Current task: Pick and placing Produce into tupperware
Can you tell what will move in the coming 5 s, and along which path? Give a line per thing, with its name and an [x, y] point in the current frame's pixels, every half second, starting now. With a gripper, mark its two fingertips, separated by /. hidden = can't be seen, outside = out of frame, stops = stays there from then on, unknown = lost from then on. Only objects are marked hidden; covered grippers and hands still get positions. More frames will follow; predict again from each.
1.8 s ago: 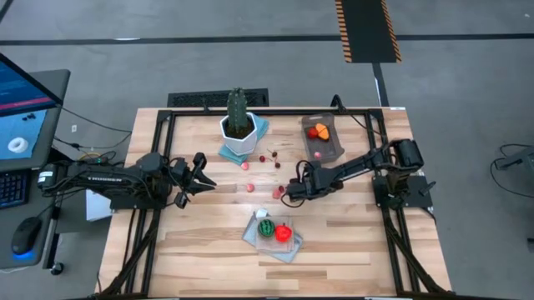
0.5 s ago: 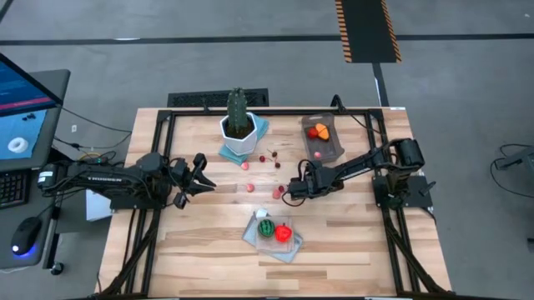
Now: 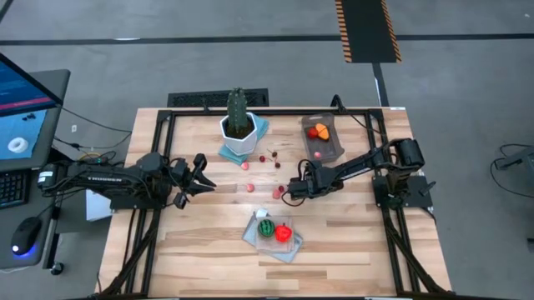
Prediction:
robot's left gripper: [216, 186]/[215, 189] [216, 186]/[215, 189] [216, 186]/[215, 189] [216, 186]/[215, 189] [216, 189]/[215, 191] [216, 188]/[215, 190] [218, 185]/[217, 187] [214, 178]/[214, 180] [216, 169]/[216, 172] stops
robot's right gripper: [314, 181]/[314, 181] [307, 184]/[307, 184] [306, 173]/[306, 173] [316, 152]/[316, 152] [319, 140]/[324, 138] [295, 159]/[302, 153] [290, 190]/[294, 184] [275, 198]/[276, 193] [283, 174]/[283, 171] [290, 177]/[290, 175] [290, 198]/[291, 195]

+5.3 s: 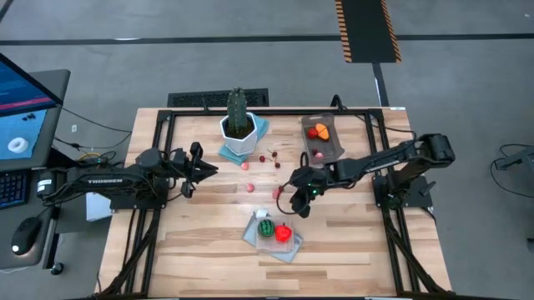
robot's right gripper: [290, 202]/[291, 199] [289, 197]/[290, 194] [286, 199]/[289, 189] [285, 196]/[288, 187] [286, 192]/[286, 189] [280, 190]/[280, 190] [287, 168]/[287, 167] [310, 143]/[310, 143] [322, 135]/[323, 135] [316, 137]/[319, 135] [292, 147]/[297, 141]

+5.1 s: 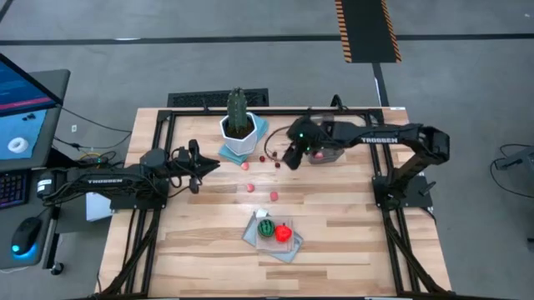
robot's right gripper: [286, 151]/[291, 144] [279, 165]/[284, 157] [277, 169]/[281, 161] [275, 169]/[279, 161] [275, 170]/[279, 162] [275, 170]/[278, 163] [276, 168]/[279, 163] [276, 167]/[277, 165] [276, 166]/[277, 165] [277, 163]/[278, 162] [292, 143]/[292, 141]

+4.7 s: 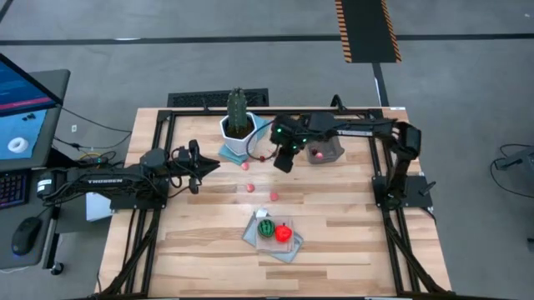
robot's left gripper: [220, 162]/[220, 165] [220, 164]/[220, 166] [220, 164]/[220, 166] [220, 164]/[220, 166] [220, 163]/[220, 166] [220, 163]/[220, 166] [220, 166]/[220, 168] [221, 170]/[221, 172] [221, 169]/[221, 171] [230, 167]/[231, 169] [242, 169]/[243, 171]
robot's right gripper: [280, 157]/[280, 155] [304, 134]/[305, 132] [318, 136]/[320, 135] [315, 137]/[320, 132] [292, 141]/[295, 134] [271, 154]/[273, 147] [270, 157]/[272, 150] [278, 164]/[277, 155] [302, 170]/[302, 161] [304, 159]/[307, 153] [310, 182]/[309, 175]

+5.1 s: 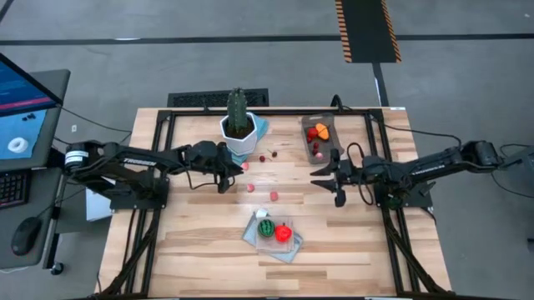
small pink fruit: [250, 187] [250, 187] [250, 187] [250, 187] [250, 187] [250, 187] [250, 187] [250, 187] [255, 185] [269, 169] [284, 155]
robot's left gripper: [243, 169]/[243, 172] [245, 172]/[245, 174] [242, 175]/[242, 178] [249, 182]/[249, 184] [252, 186]/[252, 190] [250, 183]/[251, 191] [249, 183]/[250, 192] [250, 184]/[251, 190] [253, 184]/[253, 187] [269, 173]/[270, 176] [286, 143]/[287, 146]

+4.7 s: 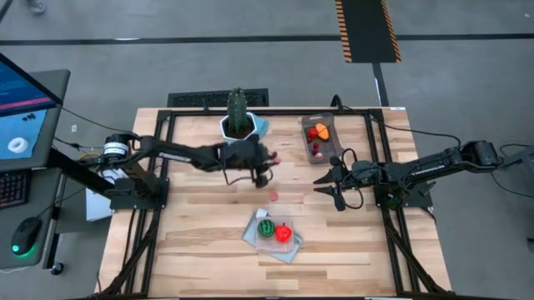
dark red cherry: [315, 152] [315, 152] [315, 152] [315, 152] [321, 150] [327, 148] stops
small pink fruit: [277, 160] [289, 152] [301, 144] [314, 136] [313, 142] [313, 149] stops
robot's left gripper: [276, 160]/[277, 163] [297, 139]/[297, 142] [309, 138]/[310, 141] [313, 135]/[313, 139] [314, 134]/[314, 141] [298, 146]/[297, 155] [286, 159]/[287, 169] [258, 160]/[261, 169] [243, 157]/[245, 166] [242, 162]/[243, 171] [245, 163]/[246, 172]

